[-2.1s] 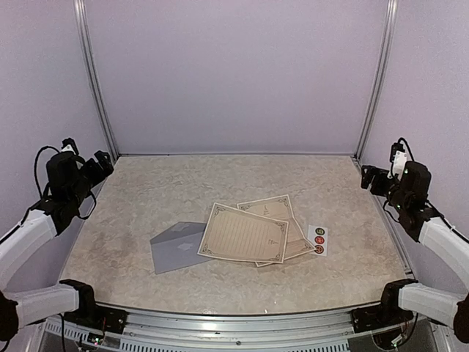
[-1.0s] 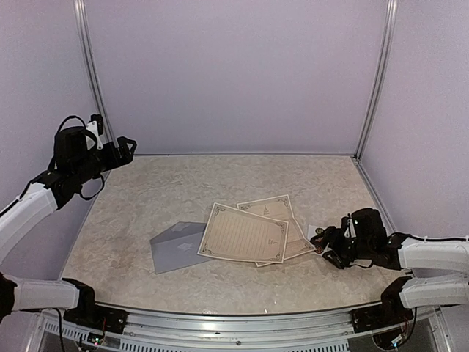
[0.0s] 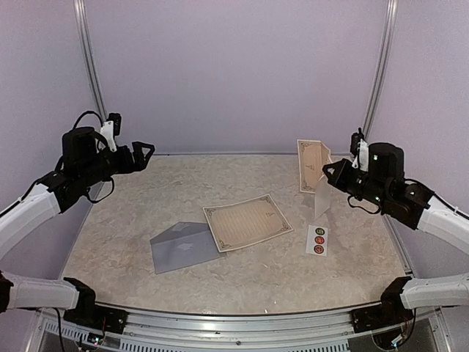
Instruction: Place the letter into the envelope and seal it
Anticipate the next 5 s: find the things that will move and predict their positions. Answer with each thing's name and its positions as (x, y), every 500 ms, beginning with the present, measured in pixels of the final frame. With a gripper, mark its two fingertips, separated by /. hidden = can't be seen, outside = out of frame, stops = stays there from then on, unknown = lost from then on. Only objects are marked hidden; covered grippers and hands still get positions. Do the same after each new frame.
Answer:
tri-fold cream letter: (315, 175) (295, 171) (274, 167) (254, 163) (256, 171) (252, 180) (247, 176) (246, 175) (251, 172) (248, 180) (249, 188)
robot's left gripper: (130, 151)/(154, 148) (184, 157)/(201, 166) (214, 166)/(228, 178) (227, 165)/(227, 165) (225, 180)/(225, 180) (222, 180)/(222, 180) (225, 176)/(225, 176) (227, 176)/(227, 176) (221, 175)/(228, 182) (179, 159)/(188, 157) (238, 181)/(242, 189)
robot's right gripper: (324, 168)/(324, 168) (298, 149)/(298, 149) (307, 150)/(307, 150) (302, 154)/(300, 152) (306, 141)/(316, 143) (315, 151)/(325, 157) (287, 191)/(283, 178) (265, 185)/(266, 173) (268, 166)/(268, 165) (265, 179)/(265, 178) (258, 186)/(258, 186)

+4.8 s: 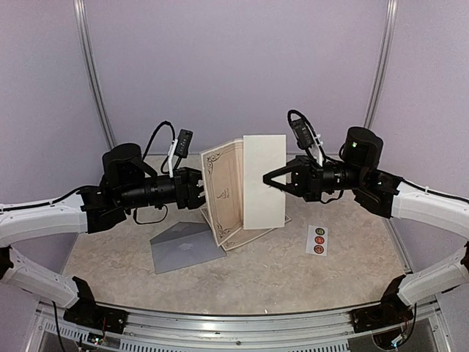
tri-fold cream letter: (245, 186) (253, 191) (254, 190) (253, 188) (257, 185) (263, 183) (269, 186) (269, 199) (262, 207) (254, 209) (246, 211)
flat beige lined sheet: (246, 221) (246, 221) (246, 221) (246, 221) (246, 221) (246, 221) (257, 221) (275, 223) (283, 225) stops
grey envelope: (185, 246) (185, 246) (185, 246) (185, 246) (185, 246) (186, 242) (204, 238) (223, 240) (227, 242) stops
robot's left gripper: (218, 178)/(226, 183) (247, 188)/(249, 193) (249, 190)/(249, 190) (246, 185)/(247, 185) (207, 217)/(221, 212) (181, 234)/(200, 224) (200, 220)/(221, 216) (230, 233)/(246, 241) (206, 235)/(226, 232) (195, 240)/(214, 231) (189, 240)/(206, 226)
robot's right gripper: (264, 179)/(264, 179) (258, 187)/(258, 187) (274, 175)/(270, 167) (265, 184)/(261, 175) (261, 179)/(261, 179) (264, 182)/(264, 182) (270, 181)/(271, 181) (276, 192)/(277, 192) (251, 199)/(251, 198) (244, 205)/(244, 205) (243, 204)/(244, 203)

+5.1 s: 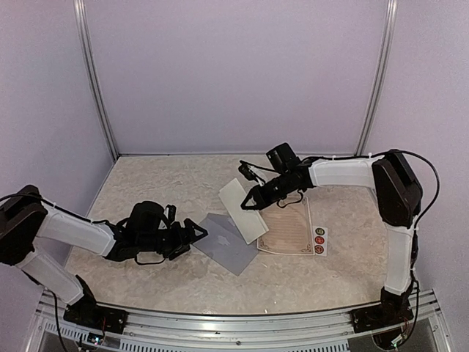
tri-fold cream letter: (243, 211) (245, 222) (245, 227) (245, 221) (244, 217) (245, 226) (246, 236) (248, 236) (253, 237) (251, 239) (249, 240)
grey envelope: (228, 241) (229, 244) (231, 245) (230, 245) (230, 243) (231, 245) (232, 249) stops
robot's left gripper: (190, 246)/(207, 233) (195, 248)/(211, 234) (198, 247)/(213, 234) (194, 245)/(210, 232) (193, 242)/(209, 229) (196, 240)/(212, 227) (200, 240)/(216, 228) (202, 242)/(219, 229) stops
robot's right gripper: (243, 207)/(244, 206) (247, 222)/(248, 222) (241, 228)/(242, 228) (244, 205)/(244, 204) (242, 215)/(242, 215) (244, 222)/(245, 222) (247, 233)/(247, 233) (249, 232)/(250, 232) (254, 231)/(255, 231) (251, 235)/(252, 235) (249, 238)/(249, 238)

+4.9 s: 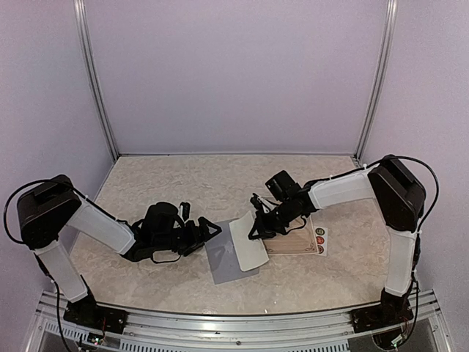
tri-fold cream letter: (249, 241) (247, 237) (249, 239) (248, 238) (249, 239) (244, 231) (245, 230) (251, 215) stops
grey envelope: (234, 249) (234, 247) (235, 247) (235, 248) (233, 247) (224, 241) (223, 241) (226, 235) (224, 229) (225, 226) (224, 223)
robot's left gripper: (204, 243)/(220, 230) (204, 242)/(221, 230) (205, 242)/(222, 229) (205, 241)/(222, 229) (204, 243)/(220, 231) (193, 242)/(210, 232) (209, 231)/(209, 231) (212, 220)/(212, 220) (213, 216)/(213, 216) (213, 214)/(213, 214) (212, 212)/(212, 212)
robot's right gripper: (249, 238)/(250, 238) (246, 235)/(246, 235) (245, 235)/(246, 235) (239, 237)/(240, 237) (239, 240)/(240, 240) (235, 230)/(235, 230) (235, 229)/(235, 229) (242, 213)/(243, 212) stops

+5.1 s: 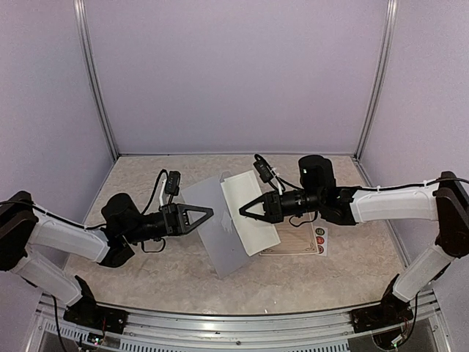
tri-fold cream letter: (250, 213) (251, 215) (249, 214) (247, 212) (242, 211) (239, 211) (239, 212) (237, 214) (230, 216) (228, 217) (223, 218)
robot's right gripper: (240, 212)/(240, 212) (241, 215)/(241, 214) (239, 216)/(239, 216) (235, 211)/(235, 211) (229, 211)/(229, 211) (225, 210)/(225, 210) (234, 208)/(235, 208) (230, 214)/(230, 214) (221, 216)/(221, 216) (231, 214)/(231, 213) (225, 219)/(225, 219)

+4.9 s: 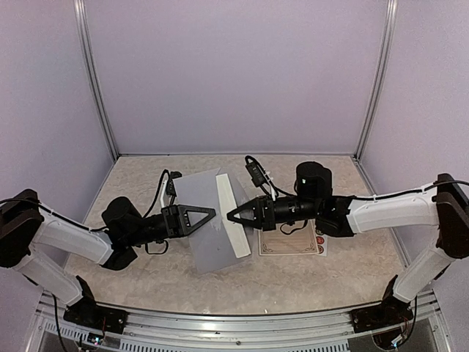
tri-fold cream letter: (226, 218) (218, 220) (216, 219) (217, 221) (218, 221) (216, 220) (214, 219) (213, 219) (212, 221) (211, 222) (203, 222)
grey envelope: (217, 220) (217, 221) (216, 219) (217, 220) (218, 221) (217, 219) (217, 218) (217, 218) (216, 219) (216, 221) (207, 221)
robot's left gripper: (215, 212)/(214, 212) (215, 213)/(215, 213) (213, 211)/(213, 211) (214, 212)/(214, 212) (215, 212)/(215, 212) (216, 212)/(216, 212) (215, 210)/(215, 209) (215, 209)/(215, 208) (214, 212)/(214, 212) (214, 213)/(214, 213) (182, 216)/(194, 208)
robot's right gripper: (228, 217)/(228, 217) (221, 220)/(221, 220) (245, 205)/(251, 200) (252, 211)/(258, 206) (245, 213)/(248, 209) (235, 230)/(237, 228) (231, 231)/(231, 231) (225, 232)/(225, 232) (235, 219)/(240, 213) (243, 216)/(251, 212) (228, 218)/(229, 218)

